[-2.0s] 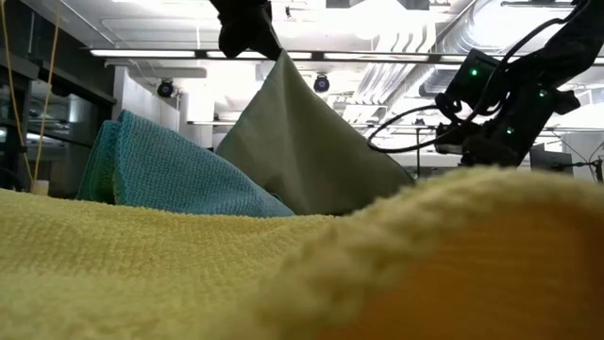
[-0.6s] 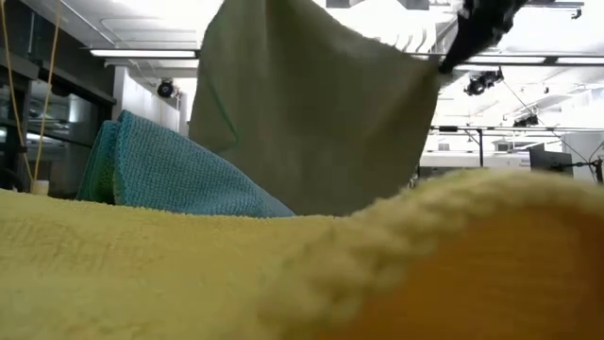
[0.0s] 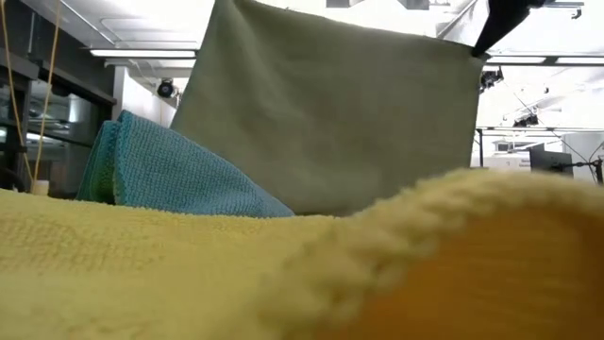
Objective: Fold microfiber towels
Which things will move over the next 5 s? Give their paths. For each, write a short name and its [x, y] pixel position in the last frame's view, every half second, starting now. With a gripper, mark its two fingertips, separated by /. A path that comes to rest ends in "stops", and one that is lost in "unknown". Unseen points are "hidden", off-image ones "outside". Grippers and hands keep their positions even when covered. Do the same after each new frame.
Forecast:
olive green towel: [326, 127] [347, 125] [347, 128] [360, 152] [382, 167] [387, 184] [383, 182] [382, 187] [373, 192] [363, 195] [361, 195]
robot's left gripper: [224, 1]/[224, 1] [237, 6]/[237, 6] [230, 37]/[230, 37] [216, 71]/[216, 71] [204, 106]/[204, 106] [202, 194]/[202, 194] [229, 138]/[229, 138] [249, 159]/[249, 159] [244, 164]/[244, 164] [237, 159]/[237, 159] [238, 161]/[238, 161]
robot's right gripper: [476, 56]/[476, 56] [474, 32]/[474, 32] [470, 37]/[470, 37] [514, 97]/[514, 97] outside outside [575, 126]/[575, 126] [533, 136]/[533, 136] [523, 183]/[523, 183] [508, 184]/[508, 184] [507, 184]/[507, 184]

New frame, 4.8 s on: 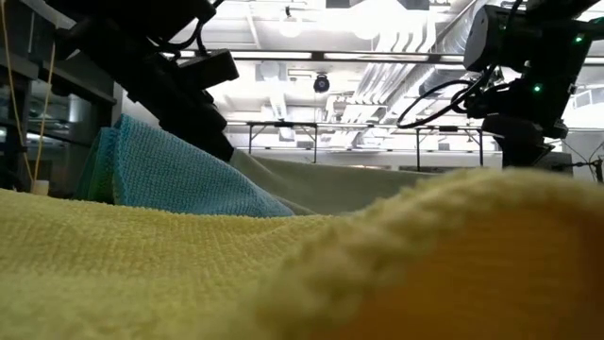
olive green towel: [361, 195] [361, 195] [361, 195] [358, 205] [351, 217] stops
robot's left gripper: [237, 161]/[237, 161] [238, 161]/[238, 161] [237, 160]/[238, 161] [237, 158]/[238, 161] [252, 158]/[256, 165] [266, 176]/[274, 176] [261, 186]/[269, 188] [264, 195]/[274, 196] [262, 197]/[273, 198] [266, 190]/[275, 190] [258, 193]/[271, 191]
robot's right gripper: [509, 185]/[509, 185] [505, 183]/[505, 183] [502, 181]/[502, 181] [502, 181]/[502, 181] [492, 178]/[499, 173] [490, 179]/[500, 172] [488, 179]/[498, 172] [484, 178]/[494, 171] stops

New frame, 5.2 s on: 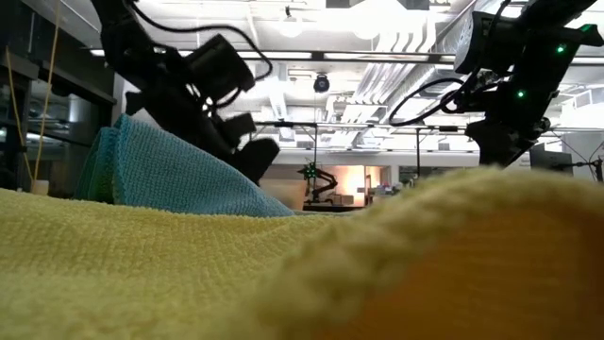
robot's left gripper: [249, 204]/[262, 204] [246, 214]/[260, 215] [252, 214]/[254, 214] [255, 202]/[261, 203] [251, 210]/[267, 210] [252, 219]/[267, 216] [256, 215]/[264, 214] [262, 204]/[265, 203] [254, 203]/[254, 203] [245, 196]/[246, 196] [237, 195]/[239, 195]

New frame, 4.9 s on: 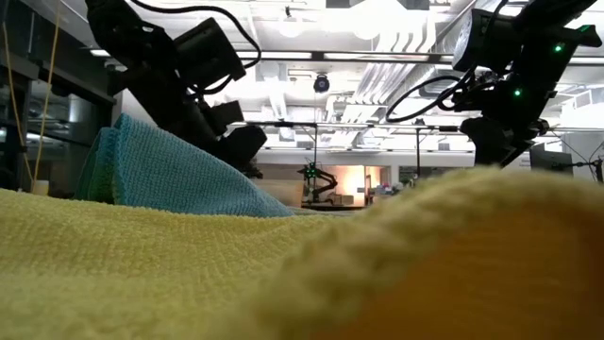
robot's left gripper: [239, 195]/[239, 195] [216, 202]/[224, 204] [272, 178]/[279, 178] [227, 216]/[224, 216] [219, 213]/[213, 218] [198, 220]/[190, 226] [213, 169]/[207, 173] [210, 208]/[207, 216] [219, 186]/[219, 197] [236, 188]/[233, 187] [186, 210]/[177, 209]
robot's right gripper: [477, 178]/[488, 174] [477, 177]/[488, 173] [477, 187]/[481, 181] [473, 191]/[477, 187] [472, 190]/[476, 186] [471, 190]/[475, 185] [469, 189]/[474, 185] [469, 189]/[473, 185] [468, 189]/[473, 184] [467, 189]/[468, 188] [456, 181]/[455, 181]

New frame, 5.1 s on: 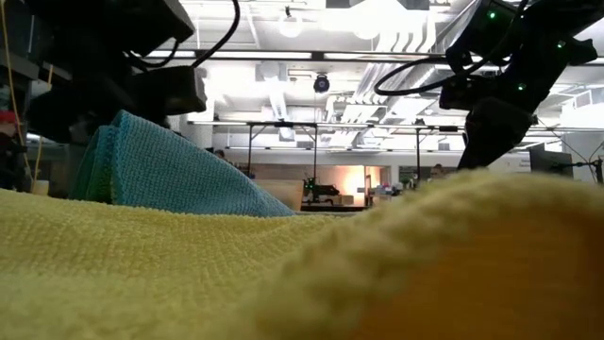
olive green towel: [338, 217] [338, 217] [338, 217] [338, 217] [338, 217] [338, 217] [338, 217] [338, 217] [338, 217] [336, 218] [331, 201]
robot's left gripper: [178, 212]/[168, 212] [187, 164]/[177, 160] [175, 199]/[165, 201] [178, 216]/[169, 222] [174, 222]/[164, 228] [168, 224]/[166, 225] [169, 220]/[169, 220] [166, 221]/[166, 221] [162, 222]/[162, 222] [138, 225]/[138, 225] [159, 149]/[159, 149]
robot's right gripper: [456, 181]/[456, 181] [454, 180]/[454, 180] [453, 179]/[453, 180] [453, 179]/[453, 180] [453, 179]/[454, 180] [461, 182]/[459, 181] [504, 178]/[490, 181] [517, 215]/[498, 208] [526, 240]/[508, 231] [519, 218]/[519, 218] [464, 157]/[464, 157]

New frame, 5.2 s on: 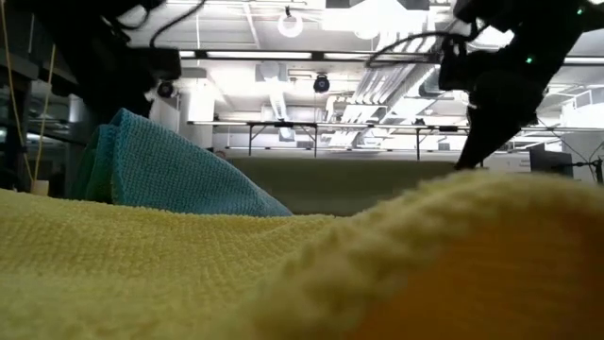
olive green towel: [328, 189] [328, 200] [330, 206] [330, 208] stops
robot's left gripper: [158, 164]/[158, 164] [182, 193]/[182, 193] [184, 208]/[184, 208] [190, 199]/[192, 203] [206, 134]/[214, 142] [234, 132]/[240, 123] [241, 131]/[248, 121] [241, 132]/[248, 122] [240, 134]/[247, 125] [240, 134]/[247, 125] [236, 140]/[243, 132]
robot's right gripper: [461, 170]/[461, 170] [453, 187]/[453, 187] [442, 194]/[442, 194] [441, 195]/[444, 194] [442, 182]/[452, 174] [452, 155]/[465, 166] [439, 174]/[439, 174] [449, 211]/[449, 211] [433, 176]/[433, 176] [438, 211]/[438, 211] [431, 187]/[431, 187]

